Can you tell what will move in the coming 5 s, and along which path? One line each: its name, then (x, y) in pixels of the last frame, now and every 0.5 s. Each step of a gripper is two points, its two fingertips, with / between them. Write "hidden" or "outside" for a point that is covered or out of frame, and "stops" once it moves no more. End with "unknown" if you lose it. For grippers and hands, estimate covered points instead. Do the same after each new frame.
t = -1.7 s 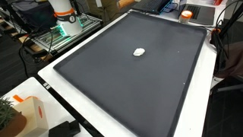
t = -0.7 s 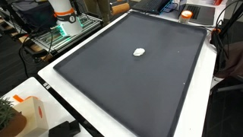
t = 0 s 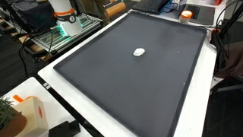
wooden roller: (114, 7) (121, 11) (128, 15) (133, 20) (133, 27) (133, 35) (135, 40) (138, 42) (140, 41) (141, 40) (140, 44)
gripper: outside outside outside outside (130, 6)/(133, 3) (134, 19)/(136, 15) (136, 23)/(137, 19) (141, 24)/(140, 21) (146, 21)/(143, 17) (145, 22)/(142, 18) (145, 29)/(142, 24)

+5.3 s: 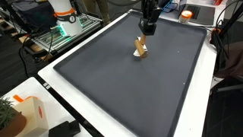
wooden roller: (141, 45) (144, 45) (141, 45) (138, 45) (134, 43) (135, 44) (137, 44) (140, 44) (147, 43) (137, 23) (132, 12)
gripper: (147, 29)/(144, 25) (151, 29)/(147, 25) (148, 30)/(144, 25) (140, 33)/(137, 28) (138, 33)/(135, 28) (145, 18)/(141, 14) (145, 29)/(142, 25) (148, 28)/(144, 24) (154, 27)/(150, 23) outside outside

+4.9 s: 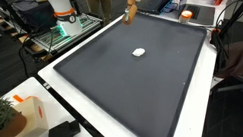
wooden roller: (129, 11) (138, 15) (150, 11) (154, 14) (160, 21) (158, 21) (161, 23) (160, 30) (157, 35) (155, 38) (154, 40)
gripper: outside outside outside outside outside outside outside (171, 7)/(176, 4) (169, 11)/(174, 8) (167, 18)/(172, 15) (166, 22)/(171, 19)

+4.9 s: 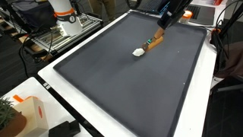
wooden roller: (154, 40) (156, 39) (164, 27) (166, 28) (165, 29) (159, 28) (152, 25) (147, 25) (142, 24) (135, 21) (135, 23)
gripper: (166, 21)/(171, 18) (165, 22)/(171, 20) (176, 1)/outside (177, 4)/(183, 1) (171, 5)/(177, 2) (166, 8)/(173, 4) outside (149, 1)/outside outside outside outside

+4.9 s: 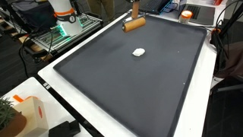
wooden roller: (134, 21) (139, 27) (143, 31) (144, 31) (144, 31) (141, 31) (140, 32) (138, 33) (136, 35) (139, 35) (142, 36)
gripper: outside outside (138, 4)/(146, 1) (138, 5)/(147, 2) (137, 8)/(144, 5) (132, 7)/(138, 3) (132, 9)/(138, 5) (128, 14)/(133, 10) (126, 15)/(131, 11) (128, 16)/(133, 12) (131, 18)/(134, 12)

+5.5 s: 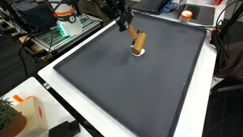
wooden roller: (137, 40) (135, 42) (138, 40) (140, 40) (141, 39) (142, 38) (140, 40) (138, 41) (139, 39) (138, 38) (136, 39)
gripper: (124, 24)/(127, 18) (122, 27)/(125, 21) (126, 25)/(128, 19) (131, 21)/(132, 15) (132, 20)/(133, 15) (127, 26)/(128, 20) (124, 29)/(125, 24) (124, 29)/(125, 23) (124, 26)/(125, 21) (123, 27)/(123, 22) (121, 29)/(121, 24)

